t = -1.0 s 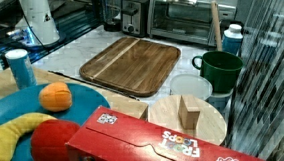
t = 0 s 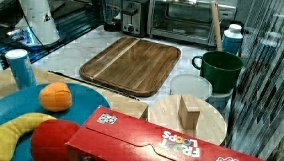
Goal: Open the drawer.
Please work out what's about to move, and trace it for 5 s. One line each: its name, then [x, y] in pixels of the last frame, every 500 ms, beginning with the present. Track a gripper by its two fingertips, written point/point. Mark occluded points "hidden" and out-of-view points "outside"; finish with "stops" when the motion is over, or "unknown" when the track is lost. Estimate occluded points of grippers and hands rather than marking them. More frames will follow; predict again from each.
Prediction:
wooden drawer with black handle: [72, 101] [72, 101] [72, 101] [72, 101] [72, 101] [72, 101] [72, 101] [72, 101] [72, 101] [75, 100] [79, 97]
black robot gripper: outside outside [127, 24]/[146, 17] [119, 37]/[138, 29] [111, 50]/[130, 41] [104, 67]/[123, 57] [99, 87]/[118, 75] [95, 91]/[115, 80] [91, 95]/[111, 85] [92, 94]/[112, 86] [97, 89]/[117, 81]

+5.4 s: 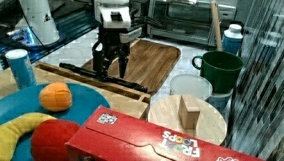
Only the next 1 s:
wooden drawer with black handle: [82, 95] [95, 83] [102, 76]
black robot gripper: [102, 85]/[122, 78] [116, 72]/[133, 66] [124, 64]/[140, 60]

